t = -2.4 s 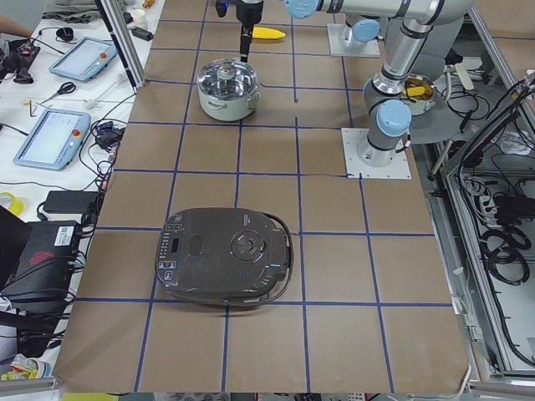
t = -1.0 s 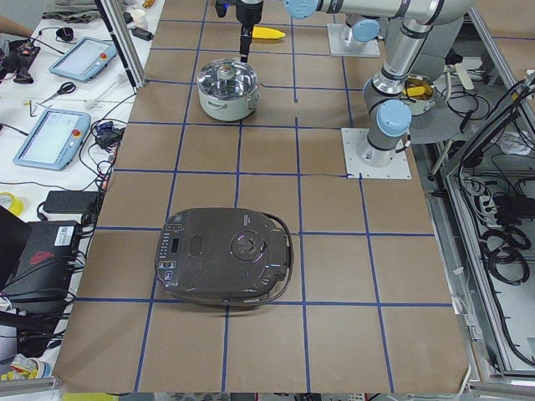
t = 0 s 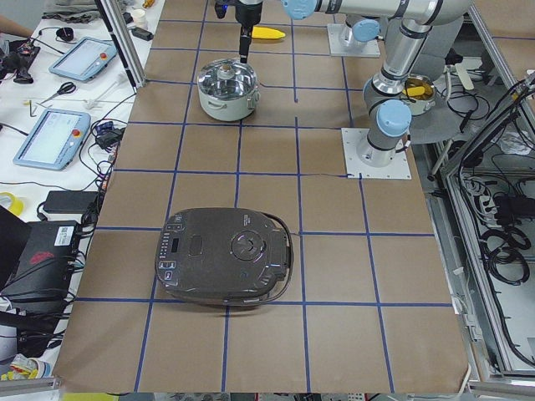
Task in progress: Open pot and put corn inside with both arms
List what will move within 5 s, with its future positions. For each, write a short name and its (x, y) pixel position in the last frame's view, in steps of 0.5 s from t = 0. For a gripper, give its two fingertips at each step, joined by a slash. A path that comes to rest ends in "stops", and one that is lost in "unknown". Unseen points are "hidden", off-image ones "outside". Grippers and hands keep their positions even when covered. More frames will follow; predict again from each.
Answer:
glass pot lid: (227, 78) (227, 78) (227, 78) (227, 78) (227, 78) (227, 78) (226, 76) (225, 79) (223, 108) (222, 137) (223, 156)
right gripper: (243, 63)/(243, 58) (237, 66)/(237, 60) (231, 68)/(231, 62) (227, 70)/(227, 64) (224, 72)/(225, 66) (222, 74)/(223, 69) (221, 72)/(222, 68) (220, 74)/(220, 71) (218, 105)/(219, 101) (216, 135)/(217, 131) (217, 155)/(217, 151)

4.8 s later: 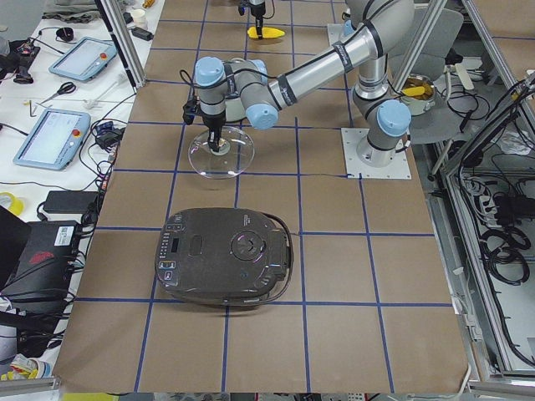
glass pot lid: (222, 152) (225, 161) (228, 170) (229, 173) stops
yellow corn cob: (266, 33) (250, 27) (234, 21) (226, 29) (223, 47) (222, 62) (224, 73) (226, 85) (227, 90) stops
right gripper: (215, 151)/(216, 147) (218, 160)/(219, 155) (222, 168)/(223, 164) (223, 172)/(224, 167) (224, 173)/(225, 168) (226, 161)/(227, 156) (230, 140)/(230, 134) (233, 119)/(233, 112) (241, 93)/(241, 86) (250, 64)/(250, 59) (250, 54)/(250, 49)
left gripper: (260, 38)/(259, 33) (243, 32)/(243, 26) (226, 25)/(226, 20) (218, 33)/(218, 28) (214, 51)/(215, 46) (213, 64)/(214, 58) (215, 73)/(215, 68) (217, 83)/(217, 77) outside outside outside

